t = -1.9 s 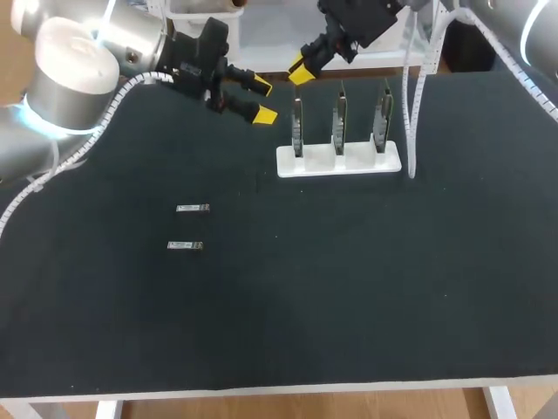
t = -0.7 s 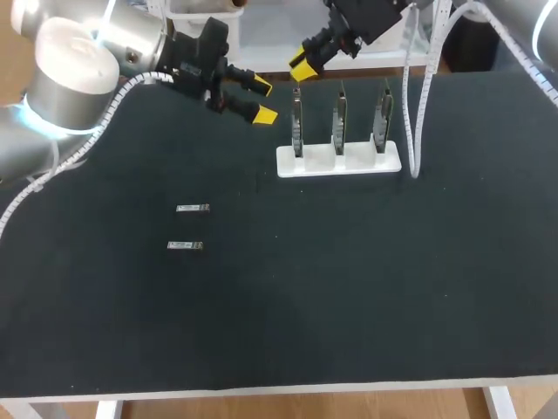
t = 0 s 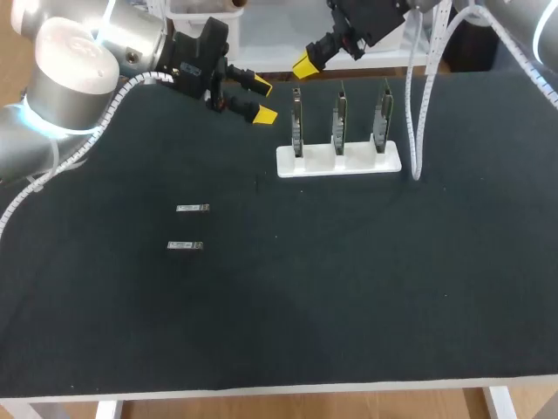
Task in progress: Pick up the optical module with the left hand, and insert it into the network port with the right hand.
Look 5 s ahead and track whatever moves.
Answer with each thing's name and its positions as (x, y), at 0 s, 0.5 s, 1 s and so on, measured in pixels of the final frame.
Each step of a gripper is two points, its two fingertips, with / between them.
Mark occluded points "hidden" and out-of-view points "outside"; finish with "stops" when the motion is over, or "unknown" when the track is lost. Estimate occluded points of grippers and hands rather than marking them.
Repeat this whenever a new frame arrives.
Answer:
right gripper: (296, 74)/(296, 69) (292, 79)/(292, 73) (290, 81)/(290, 76) (290, 83)/(290, 78) (290, 85)/(290, 80) (290, 87)/(290, 82) (290, 87)/(290, 82) (290, 89)/(290, 84) (291, 79)/(291, 74) (308, 67)/(307, 62) (328, 67)/(328, 62)

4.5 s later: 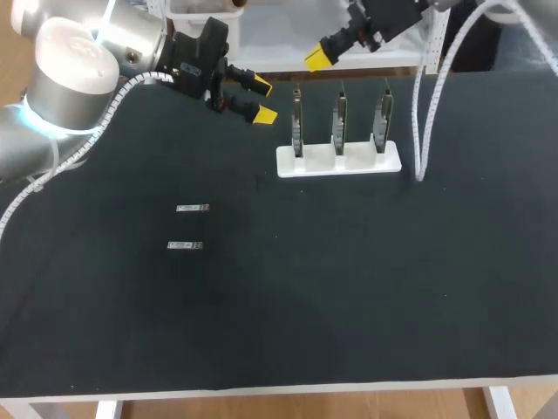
left gripper: (276, 119)/(270, 91) (276, 119)/(270, 91) (276, 119)/(270, 91) (276, 119)/(270, 91) (276, 119)/(270, 91) (276, 119)/(270, 91) (276, 119)/(270, 91) (276, 119)/(270, 91) (257, 126)/(255, 97) (232, 143)/(236, 112) (208, 181)/(217, 148)
right gripper: (308, 67)/(307, 62) (328, 67)/(328, 62) (349, 67)/(348, 62) (370, 67)/(369, 62) (371, 69)/(371, 64) (371, 70)/(370, 65) (372, 76)/(367, 63) (374, 83)/(364, 59) stops

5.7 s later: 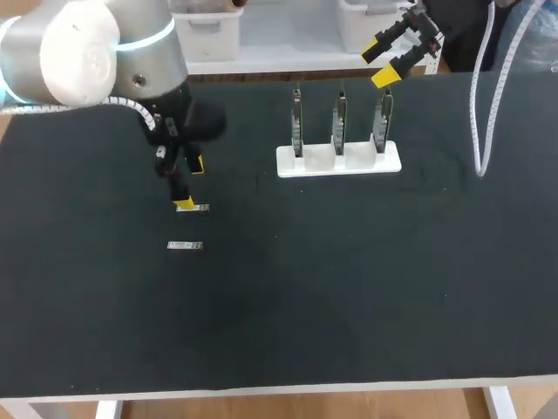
left gripper: (187, 208)/(199, 173) (182, 222)/(187, 184) (183, 225)/(187, 188) (185, 229)/(187, 191) (186, 232)/(188, 194) (187, 234)/(188, 197) stops

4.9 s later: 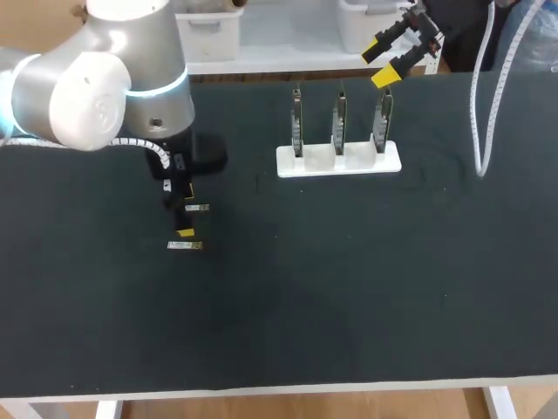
small silver optical module: (193, 208) (193, 211) (194, 215) (202, 174) (210, 133) (230, 83) (257, 54) (276, 50) (296, 52) (314, 55) (326, 58)
left gripper: (187, 236)/(188, 197) (188, 228)/(188, 204) (188, 221)/(188, 211) (197, 183)/(198, 173) (205, 144)/(208, 135) (226, 95)/(229, 85) (256, 63)/(256, 53) (276, 58)/(275, 49) (295, 61)/(295, 51) (313, 64)/(312, 54) (325, 69)/(324, 58)

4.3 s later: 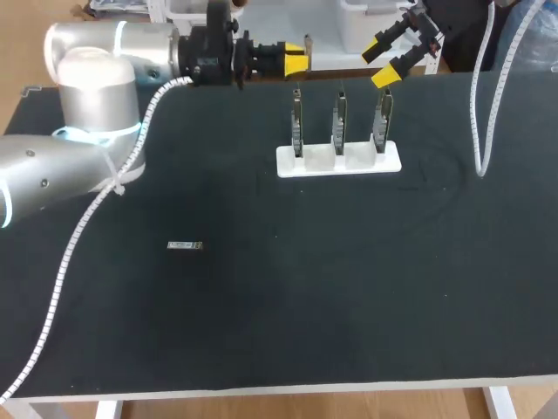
small silver optical module: (309, 53) (321, 57) (334, 61) (344, 64) (345, 63) (346, 61) (346, 61) (346, 61) (347, 63) stops
left gripper: (308, 63)/(307, 52) (320, 67)/(319, 56) (332, 71)/(331, 60) (342, 74)/(341, 63) (343, 73)/(342, 62) (344, 71)/(343, 61) (344, 71)/(344, 60) (344, 71)/(344, 60) (345, 72)/(344, 62) stops

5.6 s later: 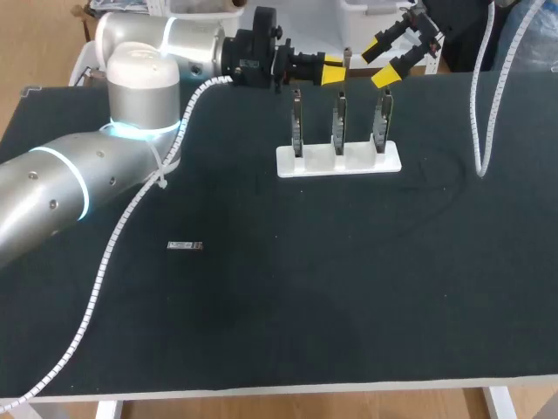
right gripper: (375, 84)/(364, 59) (375, 84)/(364, 59) (375, 79)/(364, 54) (367, 76)/(355, 48) (359, 74)/(347, 44) (353, 74)/(340, 43) (351, 73)/(339, 42) (349, 68)/(340, 46) (347, 64)/(342, 51) stops

